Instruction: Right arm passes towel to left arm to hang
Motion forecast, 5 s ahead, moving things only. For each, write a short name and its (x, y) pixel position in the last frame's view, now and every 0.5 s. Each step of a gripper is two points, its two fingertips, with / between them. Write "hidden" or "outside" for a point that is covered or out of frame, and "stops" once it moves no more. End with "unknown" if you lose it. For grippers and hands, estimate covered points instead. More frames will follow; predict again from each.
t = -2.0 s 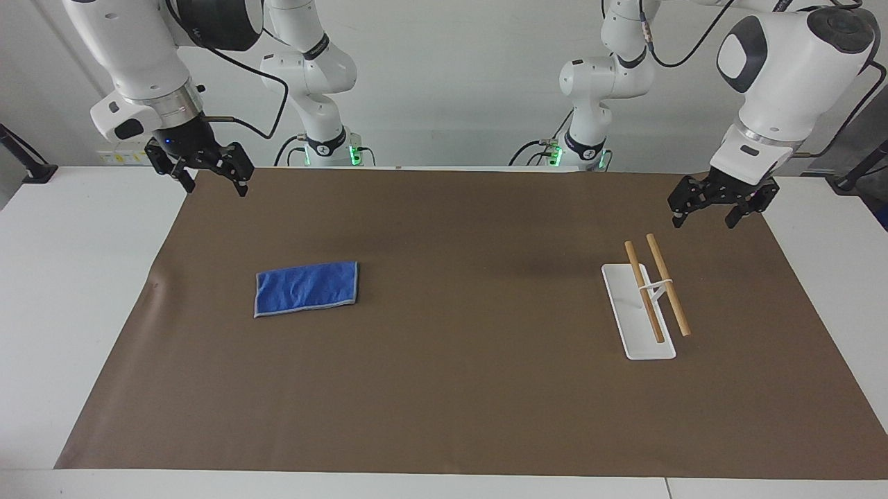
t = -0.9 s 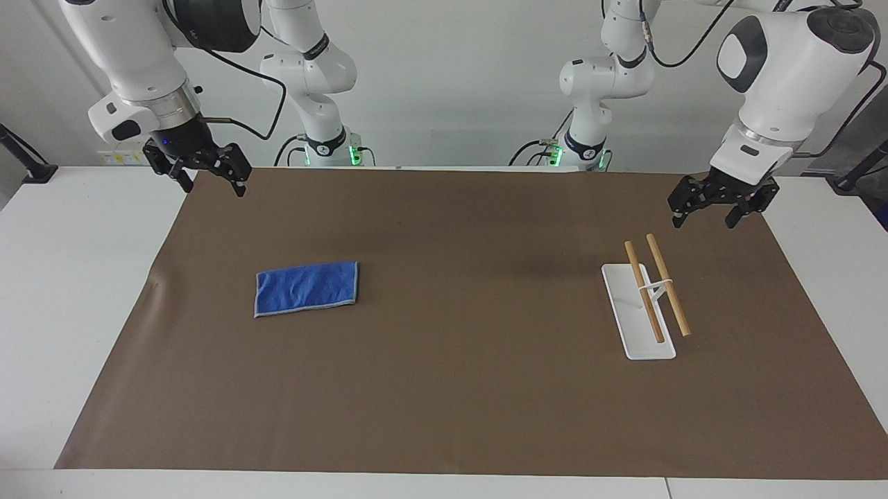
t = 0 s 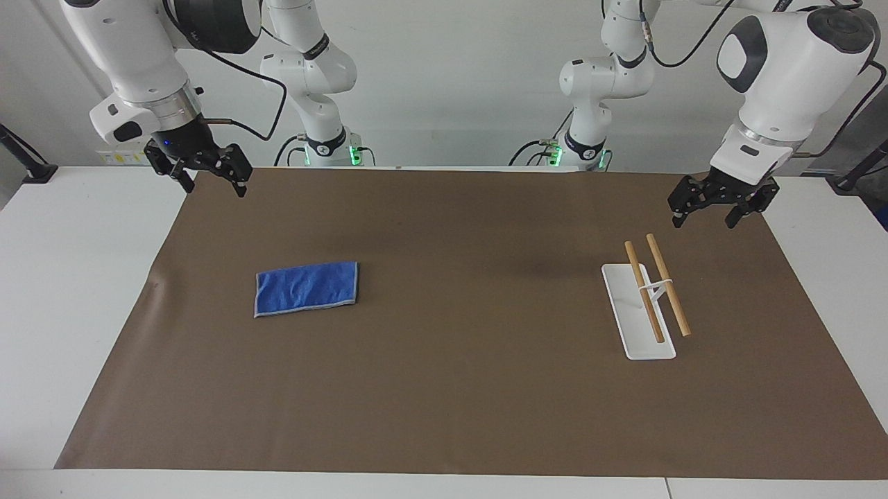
blue towel: (307, 287) (307, 287) (307, 287) (307, 287) (307, 287) (305, 290) (313, 298) (331, 299) (362, 299) (412, 291) (457, 281)
robot's left gripper: (679, 224)/(729, 223) (679, 224)/(729, 223) (679, 224)/(729, 223) (680, 224)/(729, 223) (680, 224)/(729, 223) (680, 224)/(729, 223) (680, 224)/(729, 223) (680, 224)/(729, 223) (680, 223)/(729, 223) (680, 220)/(729, 220) (636, 223)/(677, 219)
robot's right gripper: (192, 188)/(240, 192) (197, 199)/(245, 202) (236, 252)/(279, 253) (271, 284)/(310, 282) (278, 290)/(315, 287) (287, 294)/(308, 292) (304, 296)/(306, 295) (318, 293)/(319, 293) (346, 291)/(347, 291) (395, 283)/(396, 282) (440, 274)/(440, 274)

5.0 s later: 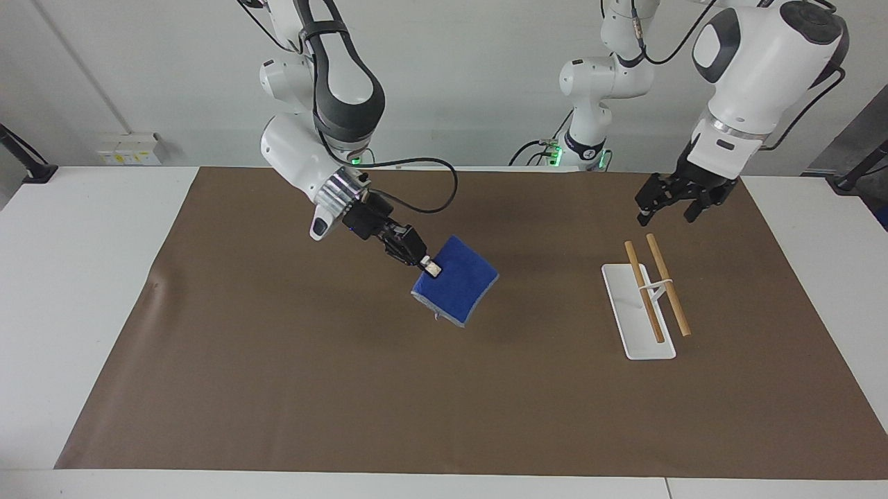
blue towel: (455, 281) (484, 278) (501, 270) (507, 267) (508, 266) (513, 267) (542, 285) (601, 310) (651, 313) (675, 311) (670, 308)
robot's left gripper: (642, 222)/(685, 218) (581, 232)/(599, 220) (566, 262)/(558, 244) (549, 275)/(538, 256) (540, 276)/(532, 261) (537, 273)/(537, 273) (548, 279)/(548, 279) (635, 308)/(634, 308) (686, 312)/(685, 312) (729, 310)/(728, 309) (718, 302)/(717, 302)
robot's right gripper: (437, 274)/(438, 274) (468, 271)/(468, 271) (483, 264)/(484, 264) (491, 260)/(491, 260) (492, 259)/(492, 259) (492, 260)/(492, 259) (470, 272)/(480, 267) (404, 302)/(434, 292) (331, 317)/(373, 307) (284, 302)/(328, 298) (238, 251)/(284, 255)

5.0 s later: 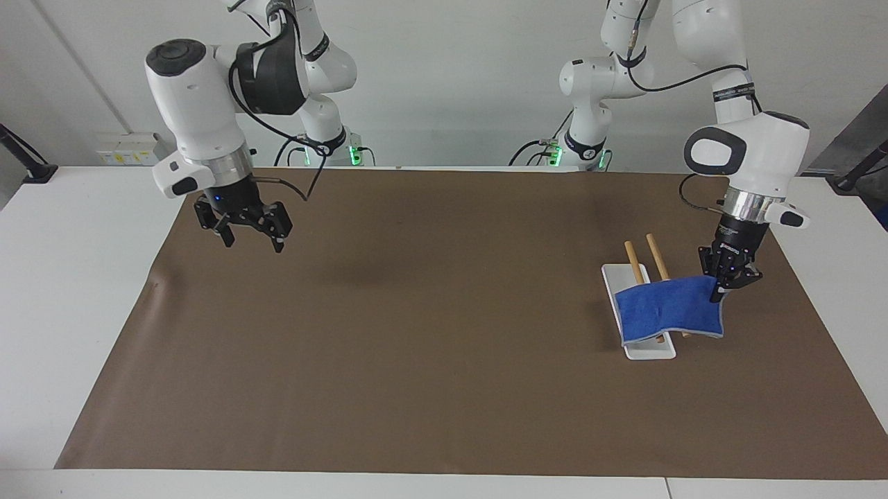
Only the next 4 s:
robot's left gripper: (717, 301)/(716, 300) (702, 291)/(702, 290) (705, 291)/(687, 278) (743, 294)/(710, 273) (786, 258)/(759, 232) (715, 218)/(725, 193) (693, 199)/(732, 187) (687, 188)/(734, 183) (681, 186)/(730, 183)
robot's right gripper: (233, 244)/(278, 249) (196, 187)/(242, 195) (193, 186)/(239, 194) (191, 179)/(237, 186) (195, 179)/(242, 187) stops

